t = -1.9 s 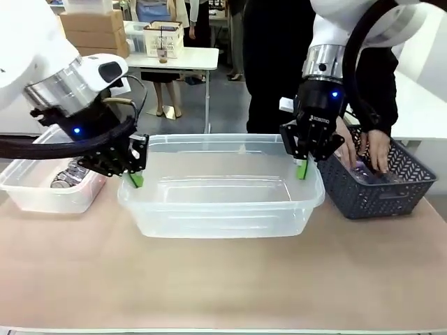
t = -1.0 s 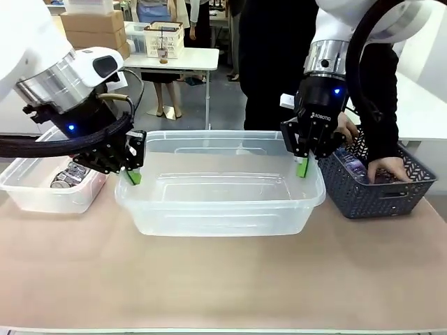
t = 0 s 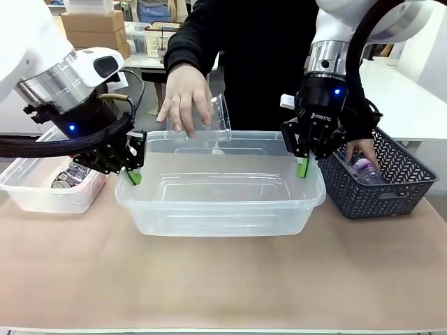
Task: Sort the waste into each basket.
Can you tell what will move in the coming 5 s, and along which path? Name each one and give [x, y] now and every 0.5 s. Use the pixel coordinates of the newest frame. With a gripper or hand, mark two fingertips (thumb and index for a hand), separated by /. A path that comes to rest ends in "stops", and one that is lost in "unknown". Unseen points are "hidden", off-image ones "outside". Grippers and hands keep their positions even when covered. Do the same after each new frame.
clear plastic bin: [221, 182] [221, 182] [221, 182] [221, 182] [221, 182] [221, 182] [221, 182] [221, 182] [221, 182] [219, 159] [220, 149]
clear plastic cup: [200, 121] [206, 179] [204, 193] [204, 193] [203, 194] [203, 196] [204, 197] [207, 199] [207, 199] [208, 175] [210, 163]
small bottle with blue cap: [365, 170] [358, 116] [279, 79] [198, 162] [197, 179] [196, 184] [188, 187] [184, 188] [184, 188] [182, 164] [185, 153]
large clear plastic bottle: [349, 174] [349, 174] [349, 174] [348, 148] [298, 85] [208, 117] [233, 153] [235, 159] [235, 159] [233, 138] [233, 129]
hand on the left: [212, 114]/[207, 126] [231, 95]/[221, 103] [276, 78]/[274, 90] [221, 112]/[216, 135] [238, 80]/[231, 95] [224, 94]/[209, 105] [234, 123]/[241, 135] [185, 107]/[180, 122] [159, 114]/[168, 144] [156, 106]/[165, 142] [158, 104]/[166, 138]
hand on the right: [348, 162]/[376, 168] [345, 124]/[360, 125] [300, 99]/[317, 92] [344, 133]/[356, 147] [325, 82]/[332, 93] [280, 86]/[281, 99] [290, 94]/[294, 105] [281, 103]/[281, 120] [288, 117]/[271, 151] [291, 118]/[273, 148] [292, 115]/[275, 142]
robot's left gripper: [139, 180]/[136, 181] [139, 180]/[136, 181] [139, 180]/[136, 181] [139, 180]/[137, 181] [139, 180]/[137, 181] [139, 180]/[137, 181] [139, 180]/[137, 181] [139, 180]/[137, 181] [139, 180]/[137, 181] [143, 162]/[140, 162] [160, 131]/[158, 131]
robot's right gripper: [303, 178]/[301, 177] [303, 178]/[301, 178] [303, 178]/[301, 178] [303, 178]/[301, 178] [303, 178]/[301, 178] [303, 178]/[301, 178] [303, 178]/[301, 178] [303, 179]/[301, 178] [303, 179]/[301, 178] [298, 163]/[296, 163] [294, 131]/[292, 131]

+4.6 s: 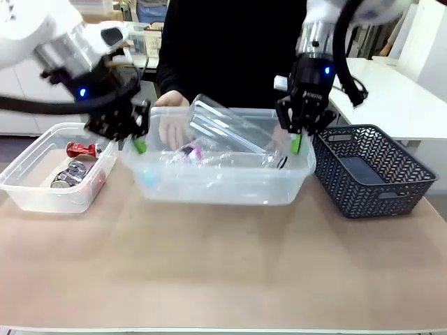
clear plastic bin: [219, 155] [221, 147] [223, 139] [225, 133] [224, 133] [225, 136] [225, 141] [224, 143] [224, 143] [223, 141] [221, 139]
clear plastic cup: [208, 170] [211, 161] [213, 151] [215, 144] [215, 144] [215, 148] [216, 153] [215, 154] [215, 155] [214, 153] [213, 151]
small bottle with blue cap: [182, 160] [186, 152] [191, 144] [194, 137] [194, 138] [195, 141] [196, 146] [194, 147] [195, 148] [194, 146] [193, 145]
large clear plastic bottle: [233, 134] [233, 128] [234, 122] [234, 117] [233, 118] [234, 121] [234, 127] [233, 129] [233, 129] [231, 127] [230, 126]
hand on the left: [155, 105]/[164, 142] [159, 104]/[167, 137] [163, 103]/[169, 132] [166, 102]/[171, 128] [166, 102]/[171, 128] [168, 104]/[173, 131] [170, 107]/[174, 137] [168, 110]/[172, 139] stops
hand on the right: [292, 119]/[274, 148] [292, 114]/[276, 141] [291, 109]/[278, 134] [291, 105]/[279, 128] [291, 105]/[279, 128] [290, 106]/[280, 131] [289, 108]/[280, 136] [286, 111]/[279, 138] [286, 111]/[278, 138] [283, 109]/[277, 136] [280, 107]/[275, 135]
robot's left gripper: [145, 149]/[143, 150] [162, 131]/[160, 132] [161, 131]/[159, 132] [161, 131]/[159, 131] [167, 128]/[153, 132] [169, 124]/[151, 130] [175, 112]/[142, 124] [176, 111]/[143, 124] [176, 111]/[143, 124] [169, 108]/[136, 121] [131, 163]/[95, 173]
robot's right gripper: [297, 153]/[295, 153] [293, 130]/[292, 130] [291, 129]/[290, 129] [291, 129]/[290, 129] [298, 129]/[284, 126] [304, 117]/[286, 112] [306, 127]/[277, 114] [305, 129]/[276, 116] [305, 129]/[276, 116] [322, 124]/[293, 111] [400, 173]/[374, 155]

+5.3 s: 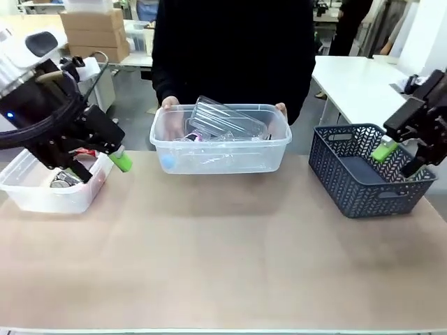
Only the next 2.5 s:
clear plastic bin: [221, 138] [220, 119] [196, 131] [158, 160] [142, 171] [142, 171]
clear plastic cup: [213, 149] [213, 131] [188, 142] [149, 168] [135, 177] [135, 177]
small bottle with blue cap: [192, 144] [192, 123] [180, 128] [163, 149] [156, 157] [155, 157]
large clear plastic bottle: [229, 125] [234, 108] [212, 125] [176, 158] [161, 170] [161, 170]
hand on the left: [166, 107]/[170, 136] [160, 91]/[156, 120] [160, 101]/[152, 116] [152, 123]/[146, 125] outside outside
hand on the right: [278, 106]/[275, 134] [287, 96]/[280, 132] [249, 117]/[245, 152] [228, 132]/[222, 147] [270, 144]/[269, 148] [291, 153]/[294, 158]
robot's left gripper: [127, 170]/[90, 179] [57, 109]/[52, 145] outside/[13, 124] [1, 79]/[16, 128] stops
robot's right gripper: [403, 180]/[376, 161] outside outside outside stops

